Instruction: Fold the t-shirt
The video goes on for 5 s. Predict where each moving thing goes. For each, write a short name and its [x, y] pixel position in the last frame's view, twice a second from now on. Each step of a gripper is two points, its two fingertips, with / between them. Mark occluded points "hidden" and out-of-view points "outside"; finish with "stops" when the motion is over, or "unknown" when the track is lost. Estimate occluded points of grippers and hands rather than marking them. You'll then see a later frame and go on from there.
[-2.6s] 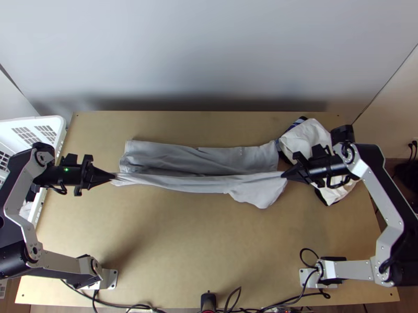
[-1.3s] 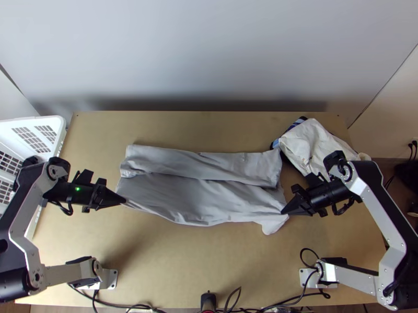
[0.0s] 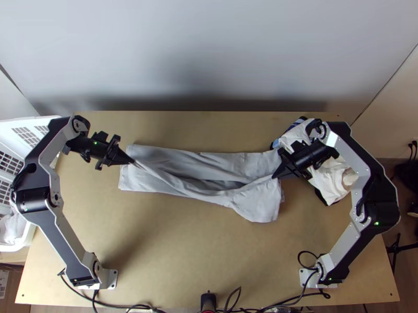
light gray t-shirt: [207, 179] [206, 175] [204, 171] [202, 171] stops
robot's left gripper: [134, 163]/[134, 163] [134, 157]/[134, 157] [134, 157]/[134, 157] [129, 160]/[129, 160] [127, 163]/[127, 163] [122, 165]/[133, 152] [101, 163]/[112, 150] [106, 167]/[118, 155] [116, 161]/[126, 150] [112, 164]/[117, 151] [111, 169]/[116, 157]
robot's right gripper: [271, 178]/[271, 178] [271, 164]/[271, 164] [268, 153]/[268, 153] [272, 150]/[272, 151] [265, 141]/[280, 153] [213, 153]/[232, 161] [176, 172]/[196, 179] [175, 168]/[193, 175] [179, 161]/[196, 168] [183, 162]/[200, 169] [183, 162]/[200, 168]

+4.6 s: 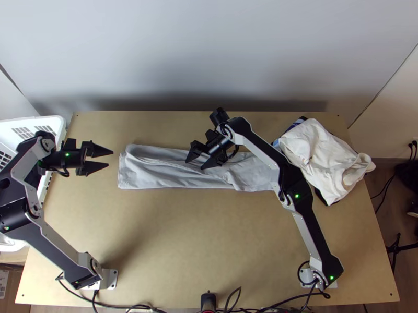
light gray t-shirt: [201, 170] [201, 170] [201, 170] [202, 170] [203, 170] [202, 169] [201, 167] [206, 165] [221, 163] [232, 165] [241, 168]
robot's left gripper: [110, 165]/[115, 152] [114, 172]/[119, 160] [116, 171]/[125, 163] [121, 168]/[130, 160] [143, 163]/[143, 162] [143, 160]/[143, 160] [140, 152]/[140, 152] [154, 144]/[154, 144] [188, 137]/[188, 136] [223, 147]/[223, 147] [255, 160]/[255, 159]
robot's right gripper: [183, 162]/[200, 169] [184, 161]/[200, 168] [184, 160]/[201, 167] [185, 160]/[202, 167] [185, 158]/[202, 165] [173, 158]/[190, 164] [175, 160]/[192, 167] [194, 128]/[211, 139] [227, 129]/[241, 142] [258, 132]/[270, 148] [280, 139]/[290, 156]

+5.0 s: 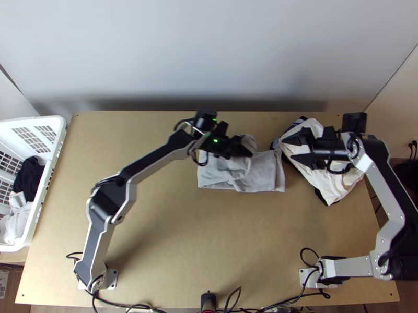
light gray t-shirt: [241, 168] [246, 170] [246, 170] [246, 170] [246, 170] [246, 170] [247, 170] stops
robot's left gripper: [255, 160]/[255, 159] [272, 171]/[273, 171] [271, 172]/[278, 170] [268, 163]/[281, 159] [257, 145]/[269, 138] [216, 132]/[227, 125] [206, 128]/[217, 121] [206, 128]/[216, 121] [205, 127]/[216, 120] stops
robot's right gripper: [280, 139]/[290, 156] [291, 148]/[299, 166] [289, 152]/[298, 169] [287, 153]/[296, 171] [269, 151]/[279, 168] [221, 163]/[236, 174] [265, 158]/[284, 168] [272, 157]/[294, 168] [240, 154]/[260, 165] [273, 168]/[293, 183] [288, 168]/[303, 182]

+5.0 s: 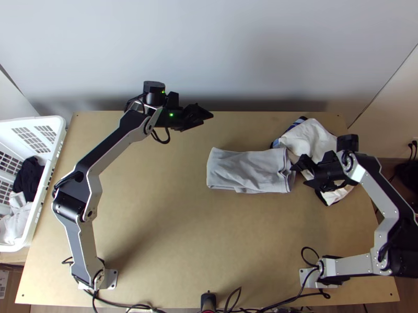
light gray t-shirt: [250, 171] [250, 171] [236, 170] [224, 168] [237, 146] [275, 128] [314, 110] [324, 113] [326, 123] [324, 139] [325, 149]
robot's left gripper: [205, 125]/[216, 118] [209, 125]/[220, 118] [210, 125]/[221, 118] [205, 121]/[216, 114] [201, 119]/[212, 111] [200, 118]/[211, 111] [198, 119]/[209, 111] [197, 119]/[209, 111] [196, 118]/[207, 110] [195, 117]/[206, 109] [192, 117]/[203, 108]
robot's right gripper: [288, 168]/[303, 182] [276, 163]/[287, 176] [242, 167]/[255, 177] [234, 170]/[242, 176] [237, 144]/[239, 145] [255, 105]/[257, 107] [312, 93]/[313, 96] [326, 107]/[328, 110] [320, 104]/[321, 107] [326, 138]/[327, 140] [337, 157]/[340, 163]

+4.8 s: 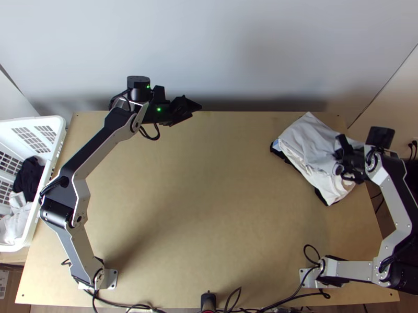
robot's left gripper: [194, 117]/[204, 109] [190, 117]/[201, 108] [189, 116]/[200, 108] [188, 115]/[199, 107] [181, 111]/[191, 102] [177, 108]/[186, 98] [167, 110]/[176, 99] [165, 117]/[175, 107] [159, 121]/[170, 111] [95, 125]/[107, 115] [55, 171]/[73, 166]
robot's right gripper: [333, 154]/[335, 156] [344, 151]/[353, 168] [376, 148]/[394, 165] [342, 127]/[366, 134] [329, 144]/[349, 152] [314, 104]/[334, 111] [294, 106]/[312, 113] [356, 122]/[377, 133] [349, 158]/[370, 168] [358, 122]/[385, 136] [341, 174]/[374, 177]

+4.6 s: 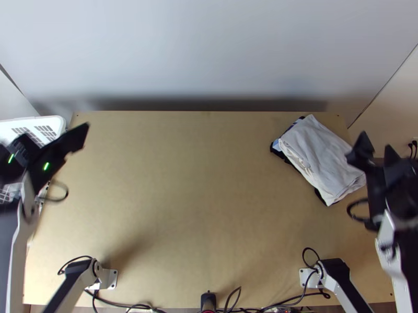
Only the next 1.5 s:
robot's left gripper: [81, 132]/[95, 124] [52, 179]/[72, 173] [64, 198]/[82, 189] [86, 193]/[108, 192]
robot's right gripper: [359, 129]/[386, 143] [338, 178]/[370, 180] [311, 184]/[339, 184] [301, 191]/[326, 192]

